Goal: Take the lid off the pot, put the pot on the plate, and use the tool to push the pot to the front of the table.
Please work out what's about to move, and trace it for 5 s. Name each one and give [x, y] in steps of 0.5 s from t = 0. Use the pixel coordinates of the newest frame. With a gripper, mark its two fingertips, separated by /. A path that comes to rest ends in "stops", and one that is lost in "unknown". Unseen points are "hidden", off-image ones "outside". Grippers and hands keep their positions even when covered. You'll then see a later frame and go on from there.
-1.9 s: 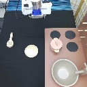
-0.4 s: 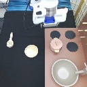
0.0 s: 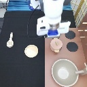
pink pot lid: [56, 44] [56, 44] [56, 44] [56, 44] [56, 44] [56, 43] [56, 37] [54, 34] [53, 34] [53, 33] [55, 30]
gripper: [46, 37]/[58, 36] [51, 46]/[61, 45] [52, 44]/[61, 43] [52, 44]/[61, 43] [54, 44]/[58, 43] [57, 42]/[58, 42] [56, 36]/[57, 36] [53, 34]/[54, 34] [52, 34]/[53, 34] [52, 33]/[53, 33] [55, 29]/[56, 29]

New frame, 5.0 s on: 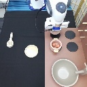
pink pot lid: [55, 30] [55, 31] [55, 33] [54, 34] [54, 34] [54, 34] hidden [54, 34] [54, 34] [54, 34] hidden
gripper: [55, 29]/[56, 29] [55, 30]/[56, 30] [55, 29]/[59, 29] [54, 27]/[63, 26] [53, 29]/[63, 29] [50, 34]/[60, 34] [45, 40]/[56, 40] [45, 42]/[54, 43] [46, 43]/[54, 43] [47, 44]/[53, 44] [50, 47]/[52, 47]

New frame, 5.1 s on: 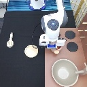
pink pot with handles: [56, 46] [56, 46] [50, 46] [40, 46] [33, 45] [31, 45] [29, 47] [31, 48] [31, 50] [31, 51] [31, 51]
reddish-brown toy food: [57, 47] [57, 46] [51, 47] [41, 47] [34, 46] [31, 47] [30, 48] [32, 49] [32, 51] [32, 51] [32, 51]
gripper: [51, 47]/[52, 47] [50, 46]/[52, 46] [44, 46]/[45, 46] [33, 46]/[35, 46] [26, 45]/[28, 45] [25, 45]/[26, 45] [24, 47]/[26, 47] [26, 49]/[27, 49] [26, 50]/[28, 50] [26, 52]/[27, 52] [25, 51]/[29, 51]

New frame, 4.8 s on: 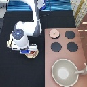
gripper: [26, 51]/[27, 51] [21, 48]/[30, 48] [11, 44]/[22, 44] [1, 41]/[13, 41] outside/[9, 37] outside/[10, 35] [2, 33]/[11, 34] [6, 32]/[14, 32] [8, 33]/[15, 33] [8, 34]/[16, 34] [8, 34]/[16, 35]

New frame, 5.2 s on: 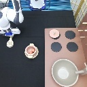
pink pot with handles: [31, 51] [31, 51] [31, 51] [31, 51] [31, 51] [31, 51] [31, 52] [31, 54] [31, 56] [31, 61] [31, 64]
reddish-brown toy food: [32, 51] [32, 51] [32, 51] [32, 51] [32, 51] [32, 51] [32, 52] [32, 55] [32, 57] [32, 62] [33, 65]
cream round plate: [32, 52] [32, 52] [32, 52] [32, 52] [32, 52] [32, 52] [32, 53] [32, 55] [32, 58] [32, 62] [32, 65]
cream slotted spatula: [10, 41] [10, 41] [11, 40] [15, 38] [21, 35] [27, 33] [30, 33] [30, 37] [30, 41] [30, 46] [32, 50]
gripper: [9, 35]/[14, 35] [10, 36]/[12, 36] [12, 36]/[14, 36] [14, 31]/[16, 31] [19, 28]/[21, 28] [26, 27]/[28, 26] [30, 25]/[32, 25] [31, 29]/[32, 29] [30, 36]/[32, 36] [29, 41]/[31, 41] [31, 45]/[33, 45]

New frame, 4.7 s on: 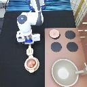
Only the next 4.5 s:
pink pot with handles: [31, 63] [32, 65] [32, 67] [31, 71] [30, 76] [30, 80] stops
reddish-brown toy food: [33, 64] [33, 66] [33, 67] [32, 71] [32, 77] [32, 81] stops
cream round plate: [32, 64] [32, 66] [33, 67] [32, 71] [31, 76] [31, 80] stops
cream slotted spatula: [30, 48] [33, 50] [35, 53] [34, 57] [33, 62] [32, 63] [31, 60] [28, 55] [29, 50] [30, 46]
gripper: [29, 43]/[31, 43] [33, 46]/[35, 45] [34, 47]/[36, 47] [33, 51]/[35, 51] [32, 54]/[34, 54] [31, 57]/[33, 57] [30, 51]/[32, 51] [27, 46]/[29, 46] [27, 42]/[29, 42] [29, 39]/[31, 39]

